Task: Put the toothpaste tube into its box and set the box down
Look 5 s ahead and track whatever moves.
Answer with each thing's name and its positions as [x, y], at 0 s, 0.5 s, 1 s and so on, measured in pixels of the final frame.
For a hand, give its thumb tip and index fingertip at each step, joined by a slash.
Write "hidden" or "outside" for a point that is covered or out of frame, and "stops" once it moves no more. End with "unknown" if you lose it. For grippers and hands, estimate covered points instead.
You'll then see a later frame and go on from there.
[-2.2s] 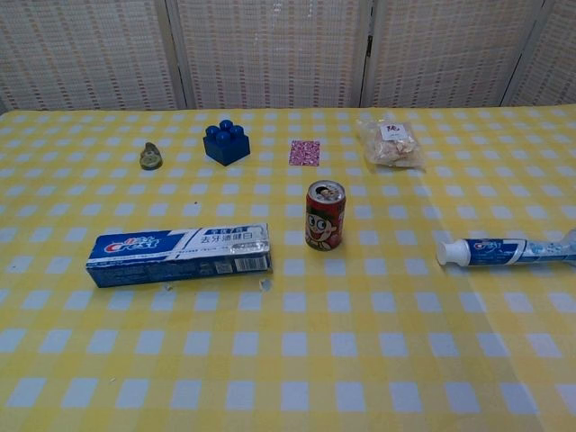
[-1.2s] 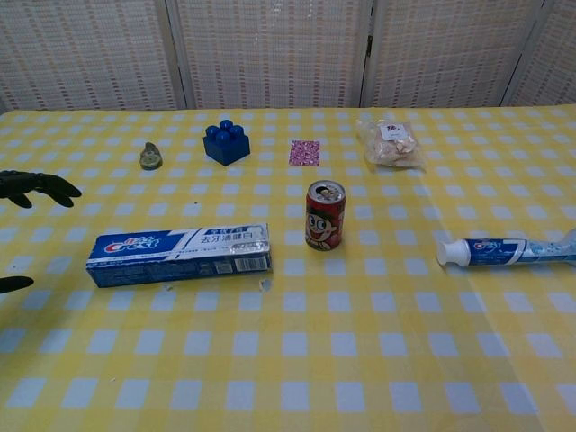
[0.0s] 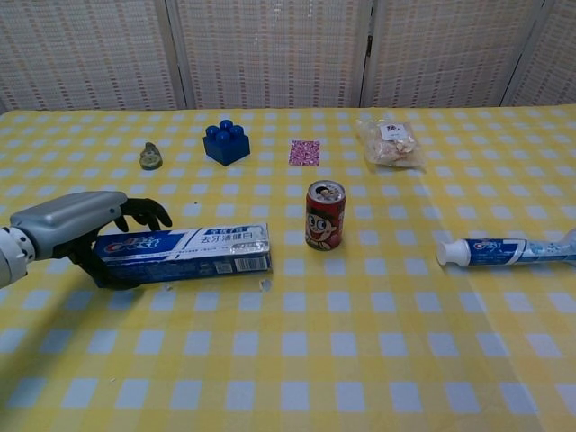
blue and white toothpaste box: [179, 256] [176, 249] [171, 239] [127, 206] [94, 179] [78, 170] [69, 168] [63, 166] [61, 162] [62, 159] [66, 156]
toothpaste tube with white cap: [510, 251] [510, 251] [510, 251] [510, 251] [510, 251] [510, 251] [511, 251] [510, 249] [505, 238] [503, 218] [504, 189]
left robot hand: [140, 283]/[171, 225] [143, 277]/[165, 223] [141, 270]/[154, 219] [100, 245]/[109, 186] [59, 228]/[67, 158] [42, 223]/[49, 151] [36, 220]/[43, 149] [33, 217]/[39, 147] [33, 214]/[37, 144] [33, 211]/[37, 141] [35, 207]/[39, 137]
right robot hand: outside outside outside outside outside [574, 252]/[551, 191] [569, 262]/[546, 219] [560, 262]/[543, 238] [552, 245]/[541, 224] [554, 212]/[548, 194] [567, 180]/[562, 159]

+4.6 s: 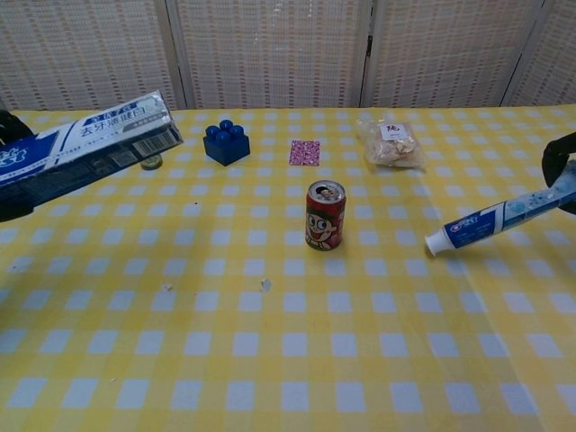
blue and white toothpaste box: [63, 159] [66, 156] [78, 155] [105, 146] [122, 140] [129, 142] [148, 145] [166, 136] [178, 124] [177, 122] [181, 94]
toothpaste tube with white cap: [505, 215] [504, 186] [503, 108] [458, 48] [427, 31] [408, 47] [382, 52] [351, 58] [305, 64] [254, 98] [223, 79]
left robot hand: [34, 211]/[38, 140] [35, 206]/[40, 136] [45, 207]/[50, 134] [66, 206]/[72, 125] [79, 205]/[86, 118] [85, 208]/[93, 121] [101, 215]/[109, 124] [117, 211]/[124, 115] [128, 203]/[134, 104] [124, 198]/[128, 99] [126, 177]/[125, 77]
right robot hand: [557, 206]/[551, 188] [569, 176]/[564, 154] outside outside [506, 35]/[528, 6] [480, 48]/[508, 16] [454, 55]/[481, 22] [419, 57]/[444, 22] [369, 51]/[391, 18] [361, 37]/[316, 13] [380, 7]/[338, 1]

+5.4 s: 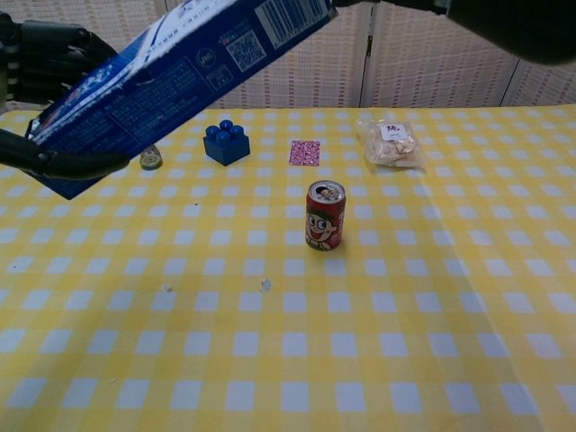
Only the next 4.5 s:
blue and white toothpaste box: [184, 70] [168, 50] [145, 43] [126, 91] [124, 201] [145, 273] [163, 297] [167, 301] stops
toothpaste tube with white cap: [198, 65] [174, 49] [149, 42] [130, 90] [127, 201] [147, 273] [165, 297] [169, 301] stops
left robot hand: [130, 160]/[121, 59] [113, 141]/[101, 41] [94, 135]/[80, 38] [81, 173]/[72, 82] [85, 265]/[88, 184] [107, 326]/[116, 253] [124, 340]/[140, 255] [127, 337]/[151, 228] outside outside
right robot hand: [364, 0]/[331, 3] outside outside [574, 85]/[560, 50] outside outside outside outside outside outside

